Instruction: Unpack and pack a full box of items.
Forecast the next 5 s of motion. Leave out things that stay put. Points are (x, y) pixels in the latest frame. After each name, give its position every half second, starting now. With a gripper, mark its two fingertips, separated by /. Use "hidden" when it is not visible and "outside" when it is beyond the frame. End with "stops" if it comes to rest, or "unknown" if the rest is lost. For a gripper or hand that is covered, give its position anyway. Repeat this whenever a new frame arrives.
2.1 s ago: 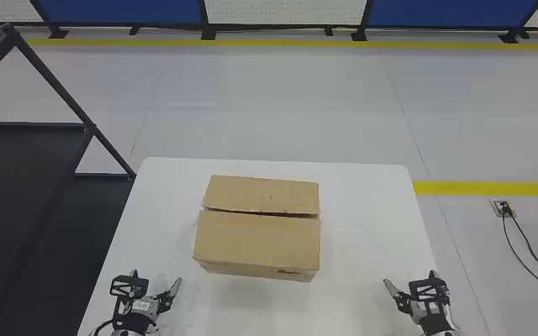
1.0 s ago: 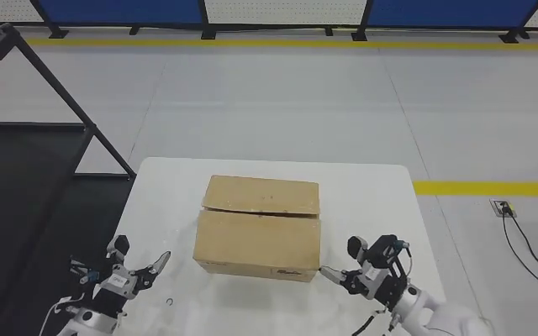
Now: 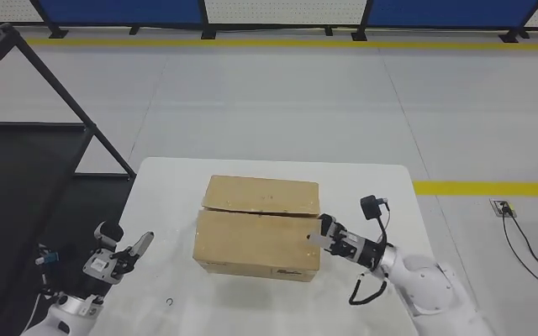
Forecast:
robot's left gripper: (110, 223)/(153, 236) (132, 223)/(172, 241) (171, 244)/(206, 281) (175, 250)/(209, 284) (173, 249)/(208, 283) (169, 250)/(205, 282) (167, 250)/(203, 282) (167, 250)/(203, 282) (167, 250)/(203, 282) (161, 249)/(199, 278) (158, 247)/(196, 272)
robot's right gripper: (309, 240)/(318, 221) (336, 305)/(313, 256) outside/(310, 294) (322, 274)/(316, 245) (304, 240)/(308, 233) (294, 203)/(298, 206) (281, 153)/(298, 162) (279, 155)/(301, 167) (277, 149)/(299, 167) (273, 148)/(294, 167) (258, 175)/(270, 188)

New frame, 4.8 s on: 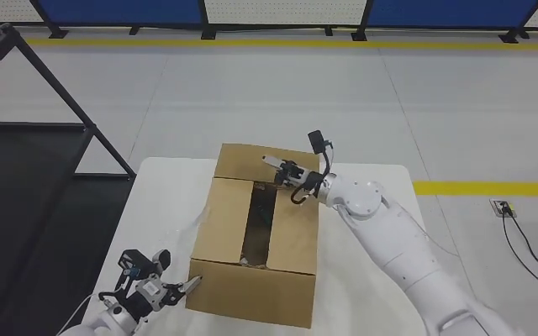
robot's left gripper: (164, 251)/(202, 280) (142, 240)/(180, 259) (143, 235)/(186, 245) (160, 240)/(201, 255) (141, 241)/(184, 250) (103, 240)/(149, 242) (81, 244)/(126, 248) (112, 234)/(155, 242) (112, 243)/(155, 247) (109, 246)/(153, 248) (93, 239)/(141, 242)
robot's right gripper: (264, 157)/(278, 174) (244, 202)/(261, 210) (242, 204)/(258, 213) (237, 209)/(254, 218) (232, 210)/(244, 219) (198, 196)/(210, 206) (158, 200)/(183, 204) (160, 201)/(180, 206) (192, 177)/(197, 177) (229, 166)/(227, 166) (250, 170)/(244, 168)

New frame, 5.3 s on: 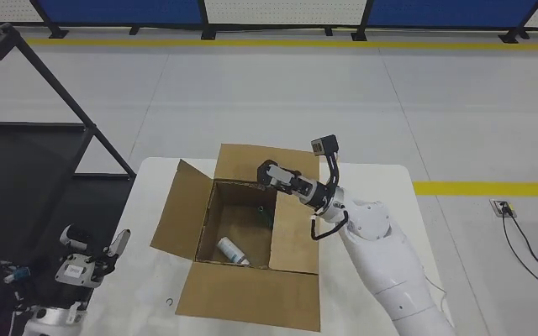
robot's left gripper: (76, 226)/(130, 233) (132, 192)/(183, 220) (223, 201)/(261, 222) (246, 224)/(272, 232) (270, 231)/(295, 224) (283, 219)/(304, 215) (318, 218)/(346, 223) (343, 236)/(378, 243) (341, 229)/(372, 232) (335, 233)/(364, 238) (333, 236)/(360, 241)
robot's right gripper: (271, 171)/(260, 169) (338, 197)/(313, 182) (384, 213)/(355, 196) (375, 236)/(349, 207) (379, 247)/(355, 218) (375, 254)/(350, 221) (415, 267)/(386, 226) (435, 293)/(404, 251) (401, 270)/(377, 245) (411, 261)/(380, 233) (403, 276)/(374, 245)

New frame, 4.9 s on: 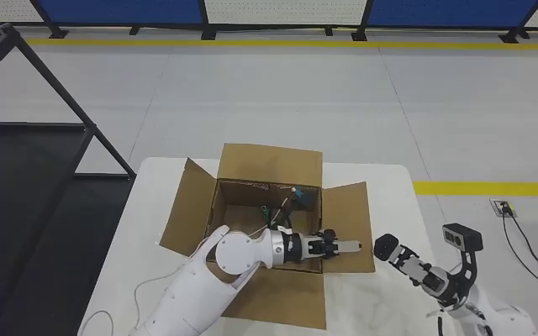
robot's left gripper: (334, 239)/(361, 246) (339, 230)/(368, 233) (335, 209)/(362, 217) (241, 189)/(250, 210) (121, 212)/(98, 227) (70, 230)/(29, 252) (64, 248)/(13, 277) (57, 241)/(2, 261) (41, 231)/outside stops
robot's right gripper: (406, 269)/(377, 240) (384, 297)/(361, 262) (367, 269)/(357, 245) (363, 253)/(359, 235) (347, 268)/(351, 247) (293, 264)/(306, 216) (236, 251)/(267, 209) (237, 252)/(270, 213) (254, 239)/(288, 211) (267, 237)/(285, 224) (273, 239)/(287, 230)

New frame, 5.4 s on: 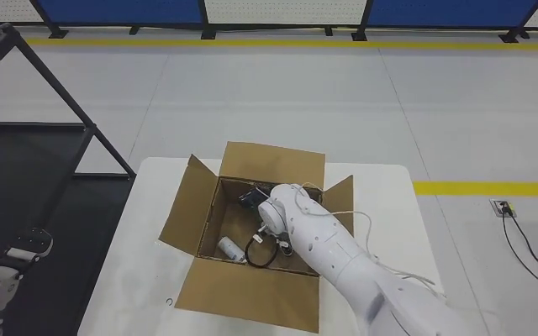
green-handled ratchet wrench: (277, 230) (299, 213) (326, 206) (377, 238) (394, 254) (391, 256) (391, 256) (391, 256) hidden (391, 256) (391, 256)
robot's left gripper: (41, 231)/outside (41, 231)/outside (41, 231)/outside (41, 231)/outside (41, 231)/outside (41, 231)/outside (41, 231)/outside (41, 231)/outside (41, 231)/outside (41, 231)/outside (87, 220)/(55, 218)
robot's right gripper: (269, 231)/(270, 230) (257, 211)/(258, 210) (334, 199)/(336, 198) (403, 239)/(404, 239) (389, 257)/(390, 257) (380, 254)/(400, 257) (378, 224)/(413, 221) (296, 197)/(326, 172) (234, 224)/(251, 191) (231, 240)/(256, 193) (235, 236)/(260, 194)

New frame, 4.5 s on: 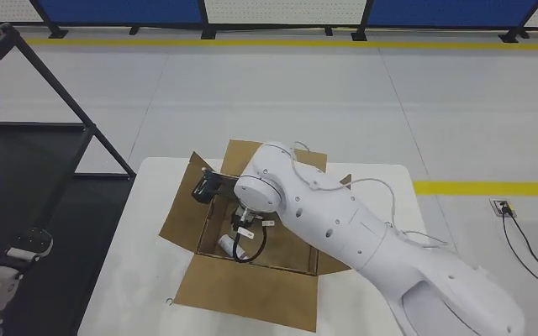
white bottle: (235, 249) (235, 249) (235, 249) (234, 249) (233, 249) (231, 247) (230, 246) (230, 246) (231, 244) (232, 242) (238, 236)
robot's left gripper: (41, 231)/outside (87, 220)/(55, 218) (124, 222)/(113, 213) (144, 230)/(137, 223) (135, 226)/(120, 218) (136, 226)/(121, 219) (141, 227)/(136, 217) (139, 225)/(133, 214) (137, 225)/(131, 214) stops
robot's right gripper: (231, 240)/(256, 193) (235, 236)/(260, 194) (230, 257)/(249, 214) (223, 261)/(248, 222) (231, 266)/(255, 226) (227, 254)/(253, 216) (219, 252)/(247, 217) (227, 251)/(255, 215) (219, 252)/(248, 216) (224, 253)/(255, 218) (229, 237)/(264, 208)

